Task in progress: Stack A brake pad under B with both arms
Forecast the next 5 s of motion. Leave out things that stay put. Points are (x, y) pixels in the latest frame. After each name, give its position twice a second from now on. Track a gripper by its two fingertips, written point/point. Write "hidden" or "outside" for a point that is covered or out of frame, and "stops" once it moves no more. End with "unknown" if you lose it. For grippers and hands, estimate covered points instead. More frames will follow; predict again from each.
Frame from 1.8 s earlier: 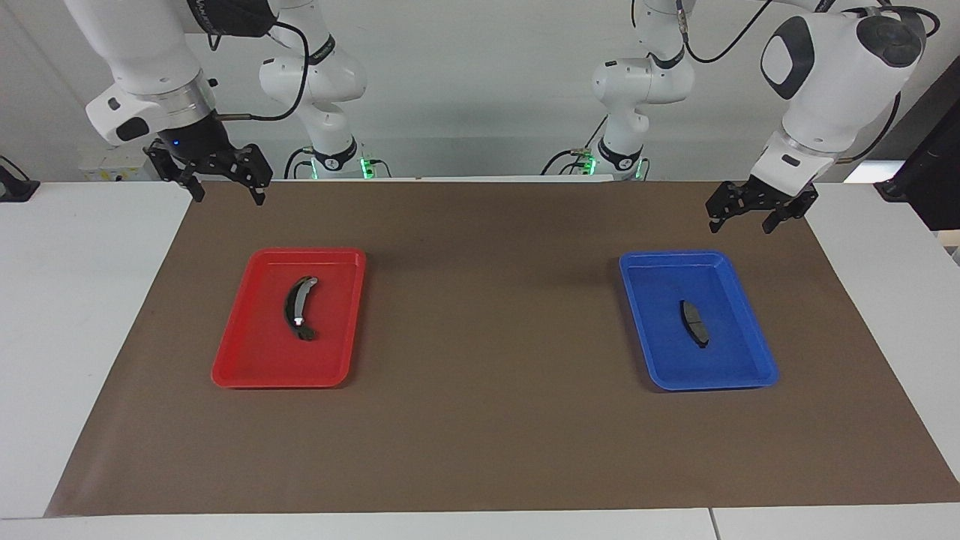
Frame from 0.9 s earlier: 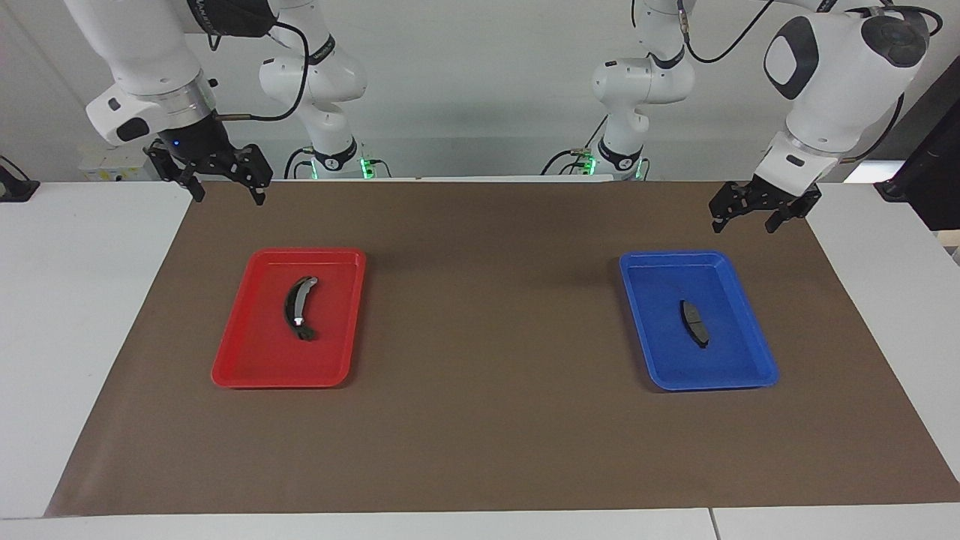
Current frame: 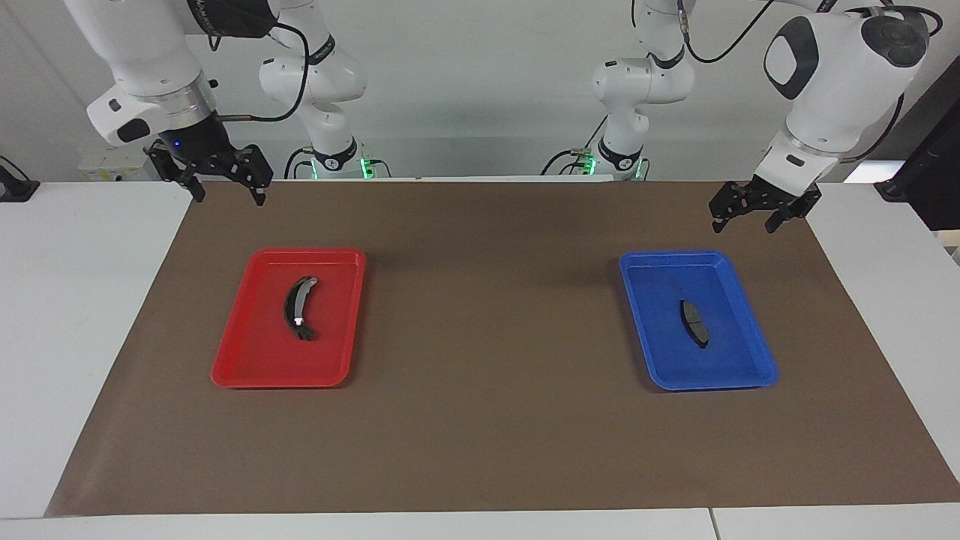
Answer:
small dark brake pad: (694, 322) (694, 322) (694, 322) (694, 322) (694, 322) (694, 322) (696, 321) (689, 318) (583, 305) (514, 301) (504, 307)
robot's left gripper: (722, 227)/(772, 226) (722, 227)/(771, 226) (721, 232)/(769, 231) (702, 283)/(746, 282) (682, 323)/(722, 323) (683, 323)/(719, 323) (688, 323)/(707, 324) (685, 315)/(703, 317) (560, 298)/(577, 300) (502, 304)/(518, 304) (493, 308)/(513, 307)
robot's right gripper: (202, 198)/(258, 202) (202, 198)/(258, 202) (202, 198)/(258, 202) (204, 200)/(259, 204) (232, 240)/(282, 242) (266, 302)/(309, 300) (271, 310)/(312, 308) (278, 313)/(309, 311) (279, 314)/(298, 313) (272, 313)/(292, 312) (290, 310)/(310, 309)

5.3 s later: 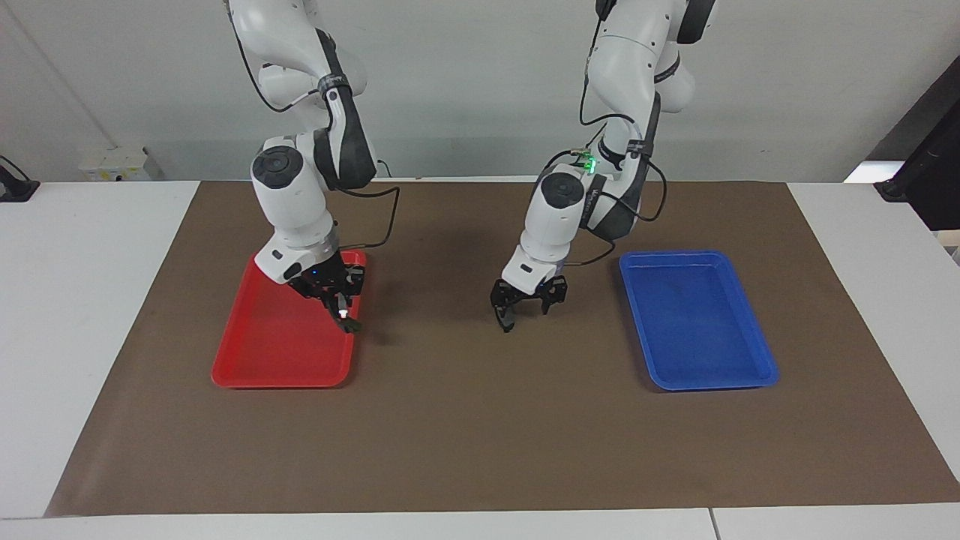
curved gray and black brake shoe: (341, 301) (434, 295) (495, 300) (503, 305) stops
robot's left gripper: (506, 315)/(544, 312) (632, 297)/(676, 299) (722, 262)/(769, 269) (742, 222)/(792, 230) (739, 215)/(789, 224) stops
robot's right gripper: (328, 306)/(348, 305) (418, 293)/(437, 292) (483, 304)/(502, 303) (484, 312)/(502, 311) (487, 312)/(505, 311) (486, 314)/(504, 312) (487, 314)/(507, 312) (472, 307)/(513, 304) (367, 297)/(416, 300) (254, 274)/(306, 280) (213, 196)/(268, 203)

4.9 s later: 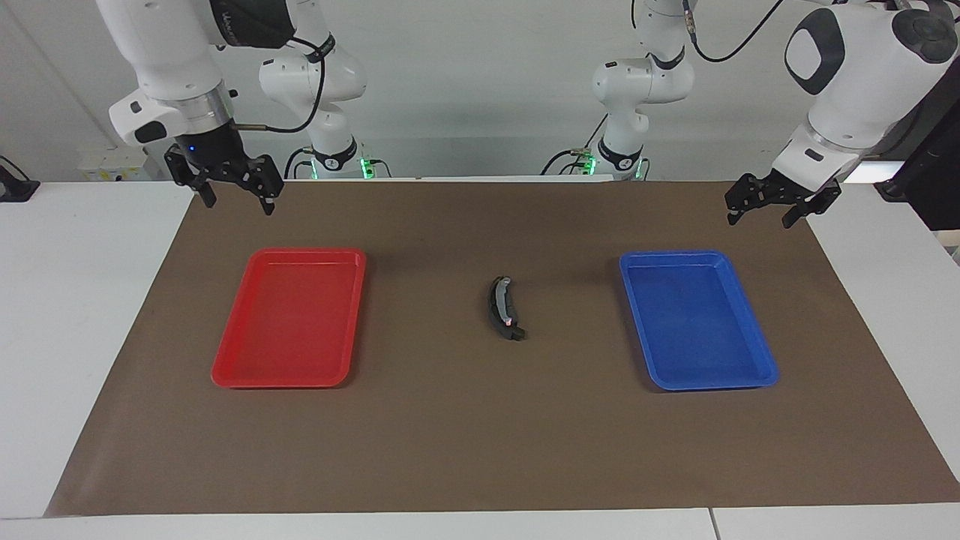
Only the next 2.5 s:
robot's right gripper: (212, 203)/(267, 211) (213, 190)/(269, 196) (213, 192)/(270, 197) (220, 192)/(276, 196) stops

